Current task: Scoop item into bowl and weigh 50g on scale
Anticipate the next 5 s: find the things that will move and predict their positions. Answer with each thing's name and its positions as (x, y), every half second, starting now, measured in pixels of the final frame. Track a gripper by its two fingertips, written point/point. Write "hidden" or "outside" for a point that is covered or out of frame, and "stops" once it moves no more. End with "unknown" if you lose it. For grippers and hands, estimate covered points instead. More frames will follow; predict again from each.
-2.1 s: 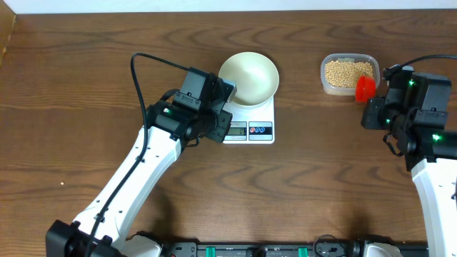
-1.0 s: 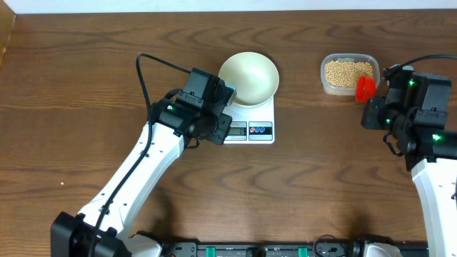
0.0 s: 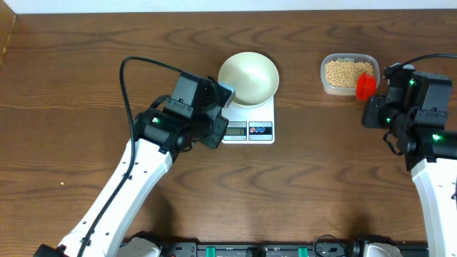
robot's left gripper: (219, 123)/(221, 123) (217, 125)/(221, 127) (212, 120)/(221, 126) (210, 116)/(224, 127) (206, 114)/(228, 130) (204, 112)/(231, 132) stops

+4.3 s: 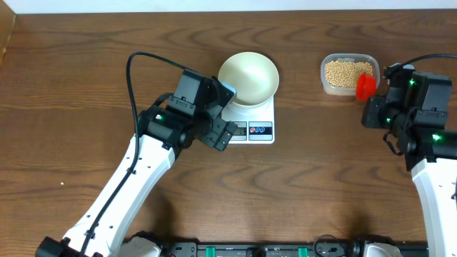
red scoop: (368, 89) (368, 89) (368, 89) (368, 89) (367, 90) (368, 81) (369, 70) stops
robot's right gripper: (370, 100)/(370, 100) (370, 100)/(370, 100) (370, 100)/(370, 100) (369, 101)/(369, 101) (369, 101)/(369, 101) (371, 90)/(371, 90) (373, 63)/(373, 63) (370, 75)/(370, 75) (371, 77)/(371, 77) stops

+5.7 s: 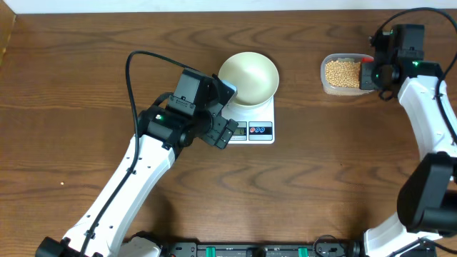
red scoop: (367, 68) (358, 70) (356, 71) (357, 73) (356, 74) (352, 74) (354, 74) (358, 72) (363, 67) (361, 60) (348, 57)
robot's right gripper: (369, 76)/(369, 76) (356, 80)/(356, 80) (353, 79)/(353, 79) (361, 77)/(361, 77) (365, 80)/(365, 80) (358, 83)/(358, 83) (363, 82)/(363, 82) (368, 80)/(368, 80) (379, 78)/(379, 78) (383, 72)/(383, 72) (364, 70)/(364, 70)

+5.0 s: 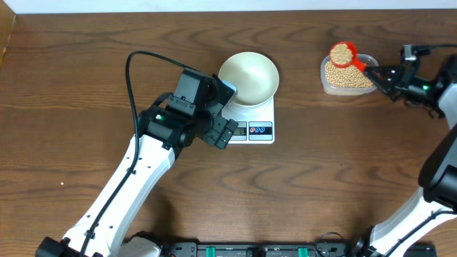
red scoop: (348, 57) (303, 58) (272, 66) (255, 71) (254, 71) (253, 79) (256, 72) (258, 72) (282, 69) (305, 65) (329, 63)
robot's right gripper: (364, 70)/(364, 70) (313, 62)/(313, 62) (280, 69)/(280, 69) (271, 76)/(271, 76) (269, 76)/(269, 76) (264, 85)/(264, 85) (266, 80)/(266, 80) (264, 83)/(264, 83) (265, 83)/(265, 83) (276, 74)/(276, 74) (344, 78)/(344, 78)

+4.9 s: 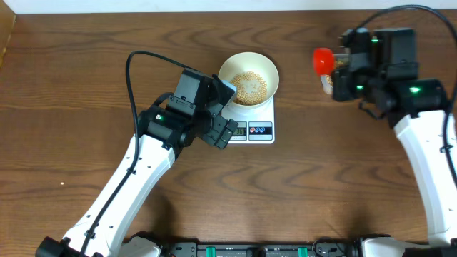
red scoop: (326, 63) (350, 67) (365, 69) (368, 66) (364, 67) (351, 72) (351, 73) (362, 74) (371, 74) (366, 66) (353, 56)
robot's right gripper: (336, 77)/(336, 77) (371, 75)/(371, 75) (368, 82)/(368, 82) (375, 77)/(375, 77) (368, 73)/(368, 73) (351, 80)/(351, 80) (346, 80)/(346, 80) (373, 82)/(373, 82) (383, 82)/(383, 82) (383, 75)/(383, 75) (367, 65)/(367, 65)

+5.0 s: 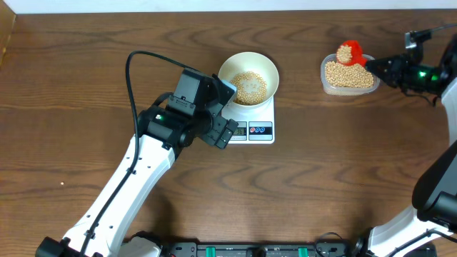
red scoop: (353, 56) (323, 46) (283, 48) (264, 59) (257, 65) stops
robot's right gripper: (367, 65)/(367, 65) (338, 55)/(338, 55) (299, 57)/(299, 57) (279, 67)/(279, 67) (271, 75)/(271, 75) stops

